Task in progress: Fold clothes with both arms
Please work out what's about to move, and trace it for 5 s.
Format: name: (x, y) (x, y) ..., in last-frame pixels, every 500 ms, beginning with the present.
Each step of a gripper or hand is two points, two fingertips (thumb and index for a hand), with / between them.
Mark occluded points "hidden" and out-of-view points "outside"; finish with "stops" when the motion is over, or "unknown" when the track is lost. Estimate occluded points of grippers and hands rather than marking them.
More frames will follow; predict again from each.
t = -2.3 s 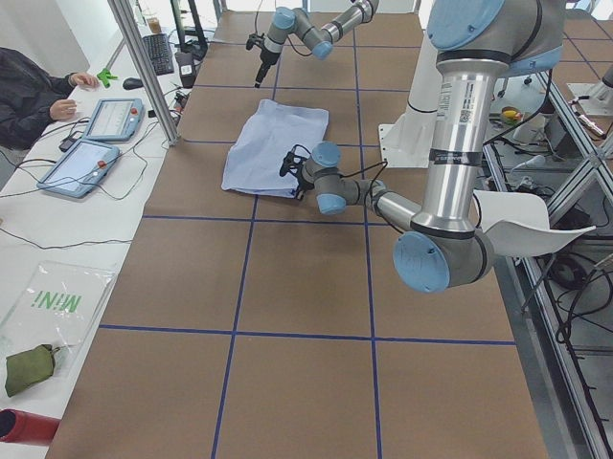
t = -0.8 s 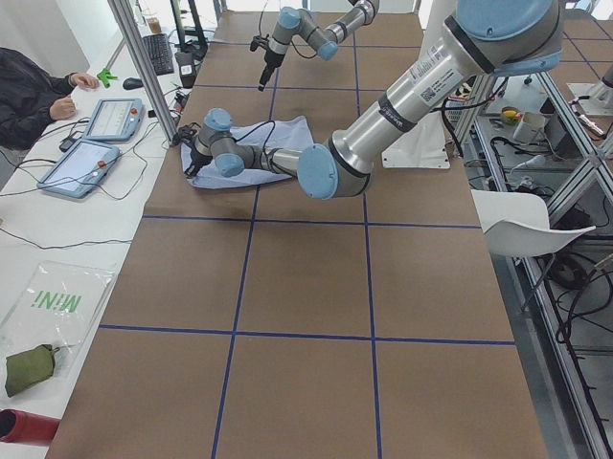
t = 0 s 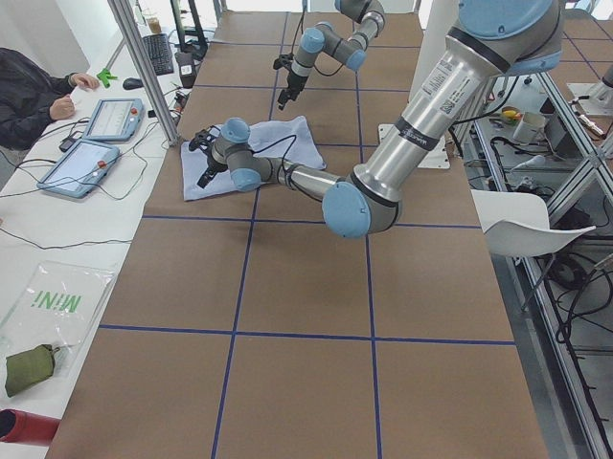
human hand on the left: (71, 99)/(75, 105) (71, 97)/(75, 103) (72, 95)/(76, 100) (73, 94)/(77, 98) (69, 93)/(74, 97) (66, 92)/(72, 97) (67, 92)/(73, 97) (68, 93)/(74, 97) (68, 93)/(72, 97) (72, 94)/(76, 98) (82, 98)/(87, 102)
human hand on the right: (91, 87)/(99, 85) (86, 89)/(94, 89) (81, 91)/(89, 93) (77, 94)/(83, 96) (74, 94)/(80, 98) (72, 95)/(78, 98) (71, 93)/(77, 96) (70, 92)/(76, 95) (70, 91)/(77, 94) (79, 88)/(86, 91) (97, 83)/(105, 85)
robot's left gripper: (203, 186)/(217, 171) (205, 186)/(219, 170) (206, 185)/(220, 170) (206, 186)/(220, 170) (206, 186)/(220, 170) (207, 184)/(221, 168) (214, 183)/(227, 166) (270, 172)/(276, 151) (306, 174)/(306, 152) (317, 176)/(315, 160) (317, 173)/(314, 157)
robot's right gripper: (281, 110)/(292, 102) (293, 123)/(306, 115) (298, 135)/(311, 126) (297, 137)/(310, 128) (299, 138)/(306, 133) (300, 137)/(304, 135) stops

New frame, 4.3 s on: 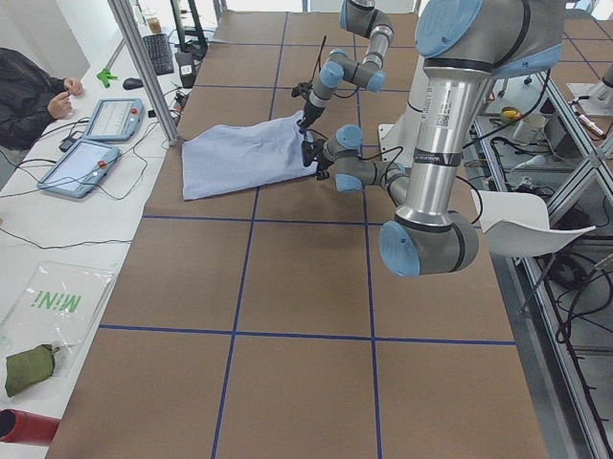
light blue shirt: (249, 157) (249, 157) (249, 157) (249, 156) (272, 146) (292, 138) (304, 135) (299, 137) (294, 139) stops
human hand on the left: (67, 93)/(71, 97) (77, 96)/(82, 100) (85, 100)/(90, 104) stops
human hand on the right: (70, 91)/(77, 94) (88, 86)/(96, 88) (102, 84)/(110, 85) (107, 88)/(114, 89) (109, 90)/(116, 92) (111, 91)/(118, 93) (114, 91)/(121, 93) (111, 88)/(118, 88) (107, 84)/(115, 82) stops
robot's left gripper: (315, 176)/(312, 157) (317, 175)/(314, 159) (317, 169)/(315, 156) (317, 159)/(317, 159) (325, 144)/(325, 143) (353, 118)/(353, 117) (355, 111)/(355, 110) (326, 115)/(325, 114) (283, 123)/(283, 123) (264, 137)/(264, 137) (256, 148)/(258, 139)
robot's right gripper: (301, 134)/(302, 133) (301, 133)/(302, 133) (301, 133)/(302, 132) (302, 132)/(302, 132) (322, 116)/(323, 115) (357, 89)/(357, 88) (348, 85)/(348, 84) (319, 95)/(319, 95) (294, 103)/(295, 103) (277, 115)/(277, 114) (269, 115)/(274, 110)

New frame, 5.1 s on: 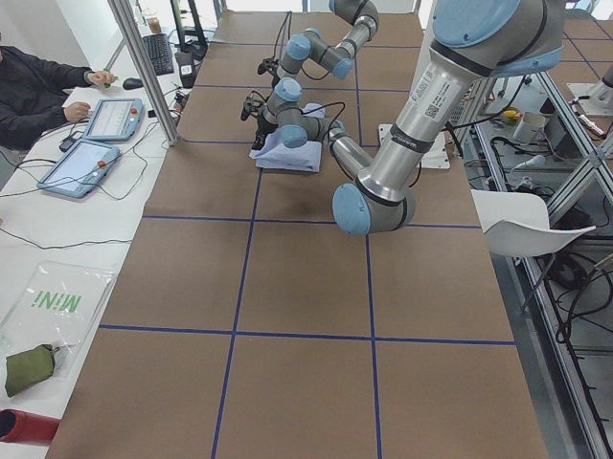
robot's left gripper: (254, 149)/(258, 137) (254, 158)/(266, 140) (237, 169)/(258, 155) (221, 224)/(246, 207) (235, 282)/(255, 256) (268, 318)/(285, 288) (294, 330)/(306, 298) (284, 326)/(297, 294) stops
robot's right gripper: (266, 113)/(273, 106) (264, 83)/(271, 72) (279, 37)/(279, 25) (303, 7)/outside (322, 7)/outside stops

